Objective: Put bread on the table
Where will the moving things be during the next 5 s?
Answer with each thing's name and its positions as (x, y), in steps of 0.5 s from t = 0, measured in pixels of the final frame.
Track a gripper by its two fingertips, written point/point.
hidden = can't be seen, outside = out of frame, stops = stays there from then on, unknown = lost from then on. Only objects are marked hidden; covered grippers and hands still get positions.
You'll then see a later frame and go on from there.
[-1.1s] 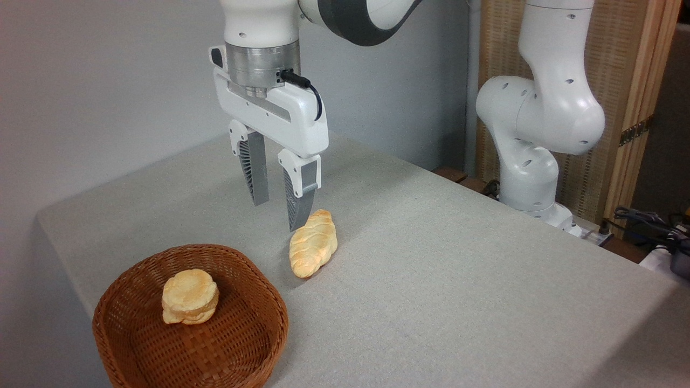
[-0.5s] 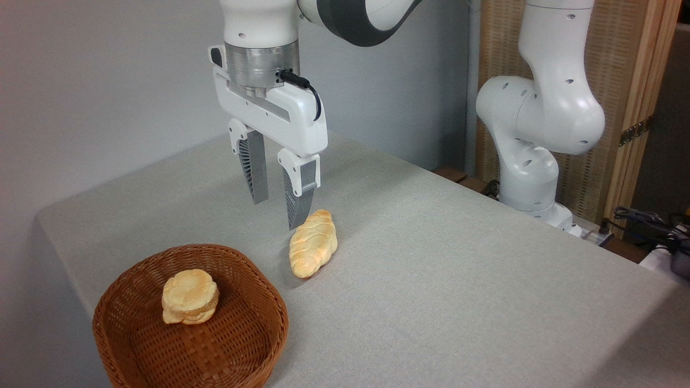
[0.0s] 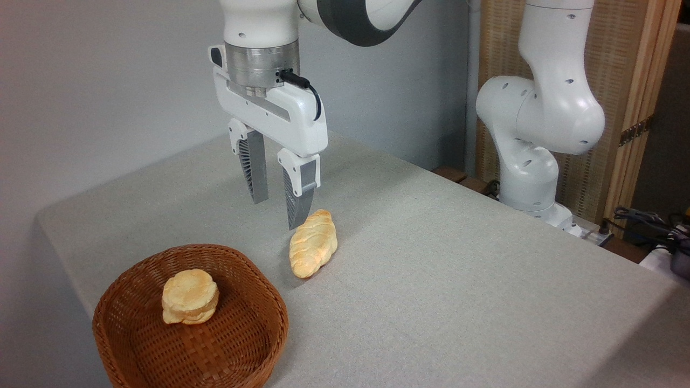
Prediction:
round bread roll: (190, 296) (190, 296) (190, 296) (190, 296) (187, 296) (186, 296) (187, 288) (212, 264) (254, 234) (268, 226) (260, 227)
robot gripper: (260, 202)/(296, 226) (261, 205)/(296, 230) (241, 226)/(276, 254) (195, 263)/(226, 291) (171, 280)/(202, 309) (173, 283)/(198, 307) (176, 274)/(197, 293) (202, 249)/(220, 267) (243, 220)/(260, 236) (257, 213)/(274, 229) (254, 208)/(279, 233)

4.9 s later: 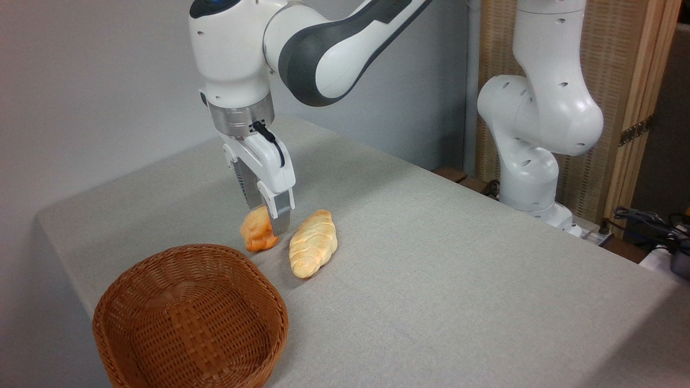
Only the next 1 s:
robot gripper: (256, 208)/(280, 233) (249, 210)/(275, 236) (244, 217)/(275, 246)

